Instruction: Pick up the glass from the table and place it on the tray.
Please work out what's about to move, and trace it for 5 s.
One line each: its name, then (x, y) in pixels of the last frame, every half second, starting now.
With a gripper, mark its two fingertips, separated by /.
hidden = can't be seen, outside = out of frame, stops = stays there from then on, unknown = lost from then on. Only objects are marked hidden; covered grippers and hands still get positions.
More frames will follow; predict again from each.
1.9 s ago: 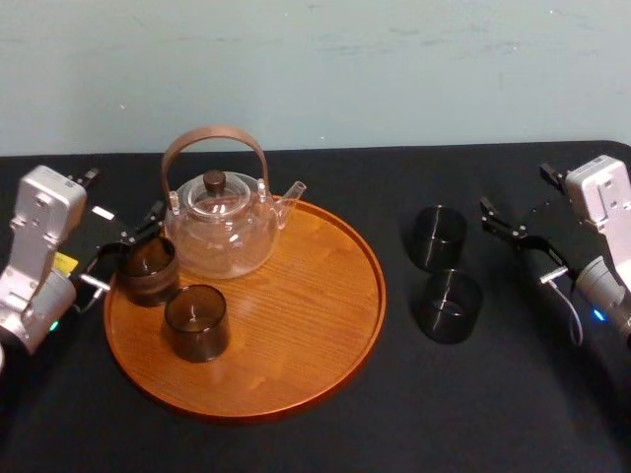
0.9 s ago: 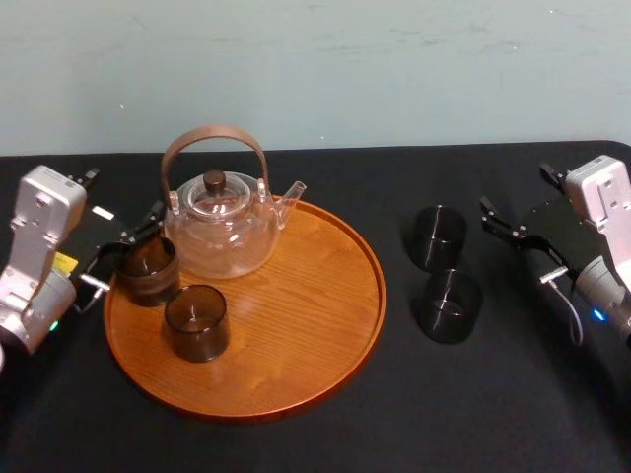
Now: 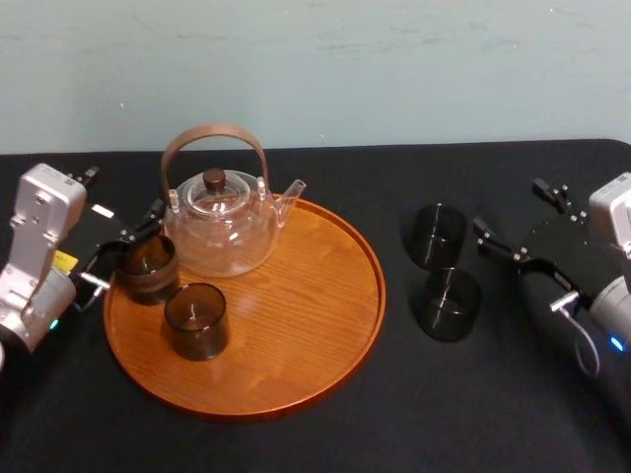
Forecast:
smoky glass cup: (449, 305) (449, 305) (449, 305) (449, 304) (450, 303) (450, 303) (446, 301) (440, 299) (437, 298) (434, 297) (409, 300)
robot's right gripper: (477, 215)/(533, 182) (450, 272)/(503, 236) (451, 291)/(503, 256) (458, 305)/(510, 272) (446, 323)/(494, 290) (434, 312)/(481, 280) (409, 300)/(453, 269) (407, 301)/(450, 270) (409, 298)/(449, 270) (409, 298)/(449, 270) (395, 294)/(435, 263)

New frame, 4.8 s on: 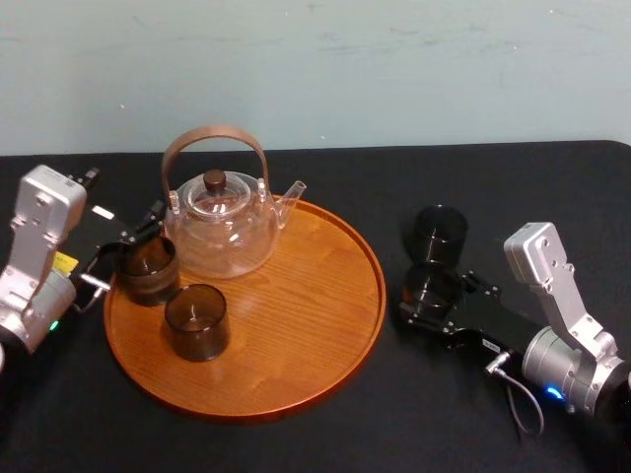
smoky glass cup: (431, 297) (375, 306) (320, 316) (275, 324) (276, 325) (276, 328) (274, 333) stops
robot's right gripper: (403, 298)/(443, 269) (357, 306)/(395, 269) (268, 340)/(301, 294) (248, 335)/(280, 289) (249, 341)/(282, 296) (250, 341)/(283, 298) (248, 338)/(285, 288) (278, 292)/(320, 238) (364, 292)/(410, 249) (423, 282)/(473, 248) (439, 262)/(489, 235)

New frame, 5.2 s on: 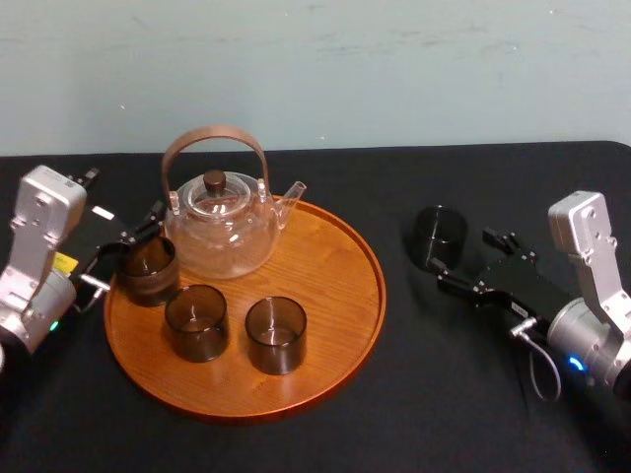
smoky glass cup: (438, 237) (438, 237) (438, 237) (438, 237) (438, 236) (438, 234) (439, 232) (440, 231) (440, 229) (430, 224) (386, 219)
robot's right gripper: (436, 253)/(484, 226) (438, 244)/(486, 219) (438, 244)/(486, 219) (436, 239)/(483, 216) (428, 231)/(473, 210) (416, 231)/(460, 209) (418, 230)/(461, 209) (420, 229)/(460, 209) (420, 229)/(460, 209) (415, 221)/(454, 200) (365, 221)/(402, 193)

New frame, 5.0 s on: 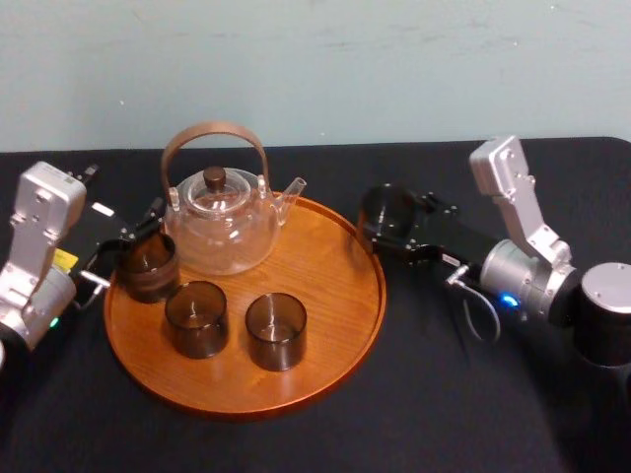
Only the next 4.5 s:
smoky glass cup: (386, 219) (342, 225) (325, 236) (324, 244) stops
robot's right gripper: (365, 221)/(402, 193) (319, 229)/(354, 198) (305, 239)/(339, 209) (304, 245)/(337, 214) (303, 245)/(340, 211) (305, 234)/(343, 199) (329, 201)/(370, 163) (424, 188)/(472, 160) (449, 204)/(499, 176) (449, 202)/(498, 175)

